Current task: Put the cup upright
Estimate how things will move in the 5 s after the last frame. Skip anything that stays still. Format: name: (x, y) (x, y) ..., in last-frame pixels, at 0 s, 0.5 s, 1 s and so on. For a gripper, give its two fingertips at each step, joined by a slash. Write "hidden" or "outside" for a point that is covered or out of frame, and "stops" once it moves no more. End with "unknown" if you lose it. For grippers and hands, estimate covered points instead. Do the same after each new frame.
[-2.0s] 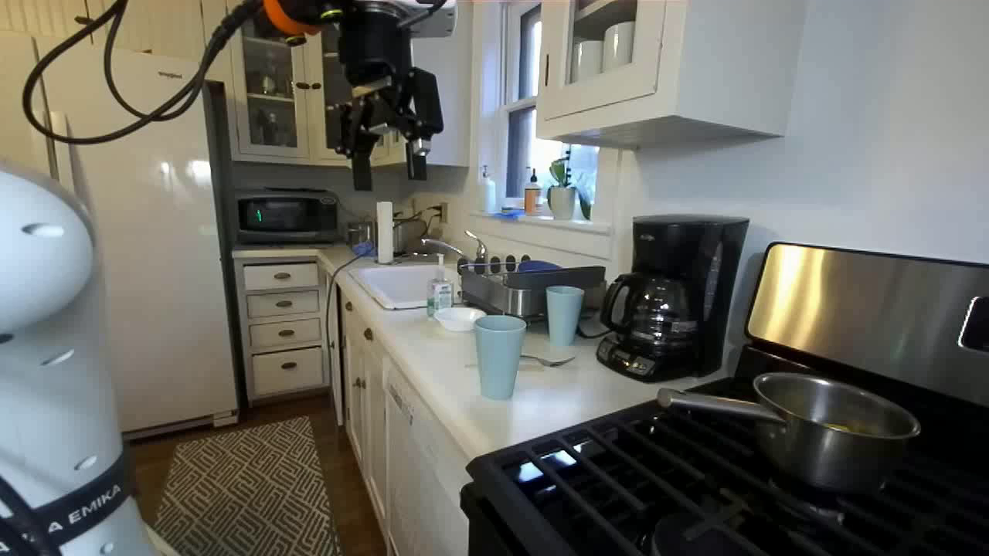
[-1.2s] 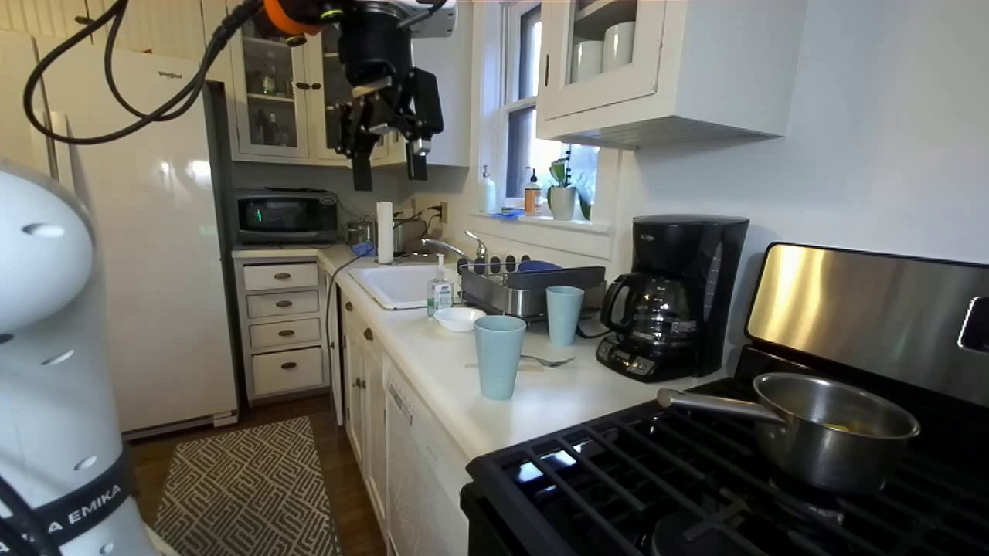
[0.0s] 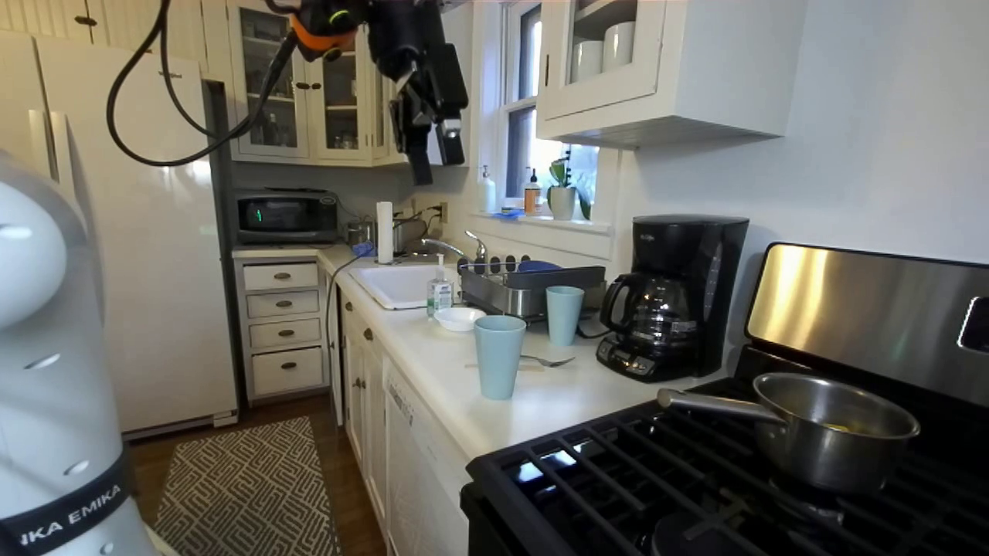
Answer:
gripper: (457, 164)/(429, 184) (456, 162)/(432, 183) (457, 162)/(432, 183) (457, 162)/(432, 183) (460, 163)/(436, 183) (545, 215)/(529, 216) (642, 278)/(632, 247) (732, 341)/(712, 287) (729, 360)/(713, 302) (776, 487)/(783, 399) outside/(878, 483)

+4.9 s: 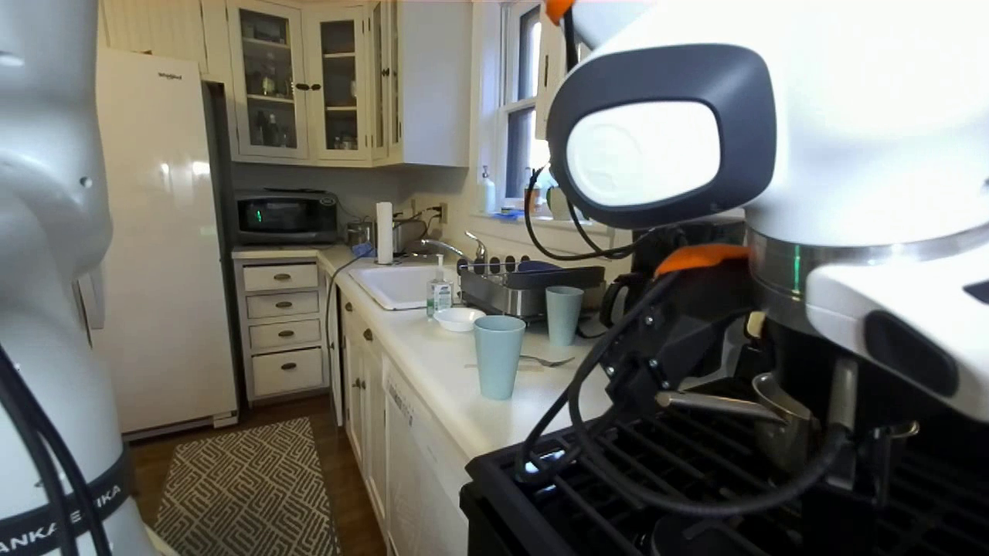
light blue plastic cup: hidden hidden hidden (961, 539) (958, 437) (875, 305) (674, 209) (530, 208) (522, 213) (485, 213) (453, 221)
gripper: outside/(851, 461) outside/(936, 533) outside outside (977, 384)/(975, 379) (831, 256)/(828, 254) (638, 167)/(636, 167) (495, 181)/(493, 182) (502, 184)/(500, 184) (460, 188)/(458, 188) (430, 205)/(428, 205)

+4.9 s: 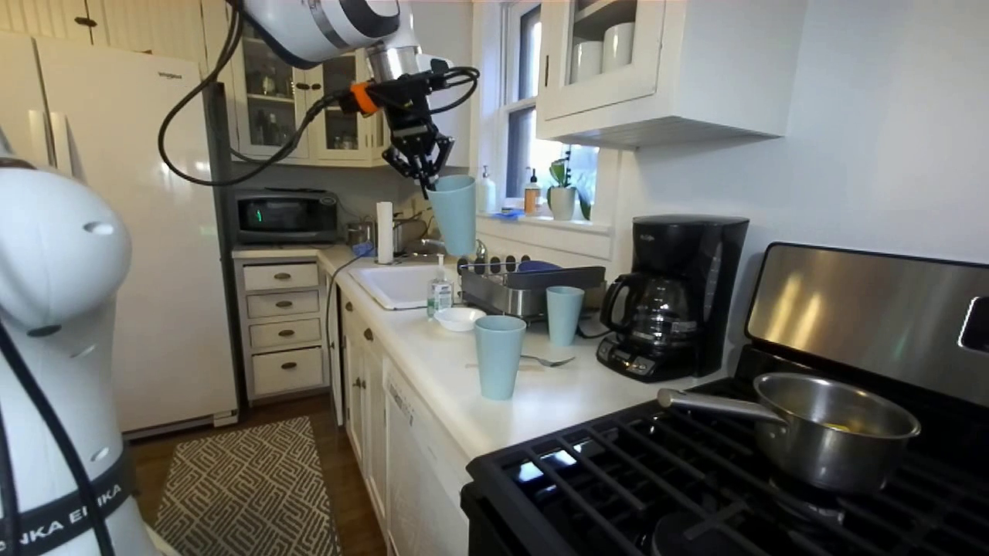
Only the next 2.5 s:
light blue plastic cup: (454, 213) (451, 244) (447, 274) (444, 303) (444, 311) (445, 319)
gripper: (434, 197)/(432, 197) (430, 236)/(428, 236) (431, 265)/(429, 266) (426, 293)/(424, 293) (425, 306)/(423, 307) (445, 280)/(423, 288)

